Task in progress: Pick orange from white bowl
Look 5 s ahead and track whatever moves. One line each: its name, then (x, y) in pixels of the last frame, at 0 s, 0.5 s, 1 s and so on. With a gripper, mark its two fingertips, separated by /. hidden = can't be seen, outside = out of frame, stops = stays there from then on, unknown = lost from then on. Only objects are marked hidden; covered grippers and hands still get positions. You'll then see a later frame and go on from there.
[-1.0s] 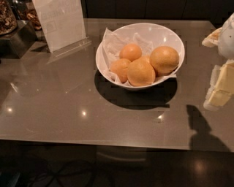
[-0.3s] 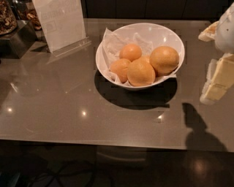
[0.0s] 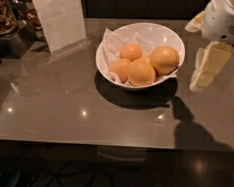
robot gripper: (195, 89)/(187, 29) (181, 75)/(171, 22) (172, 70)/(163, 23) (165, 70)/(159, 29) (160, 71)/(156, 34) (160, 75)/(158, 39) (161, 77)/(158, 43) (158, 74)/(159, 46) (156, 73)/(159, 47) stops

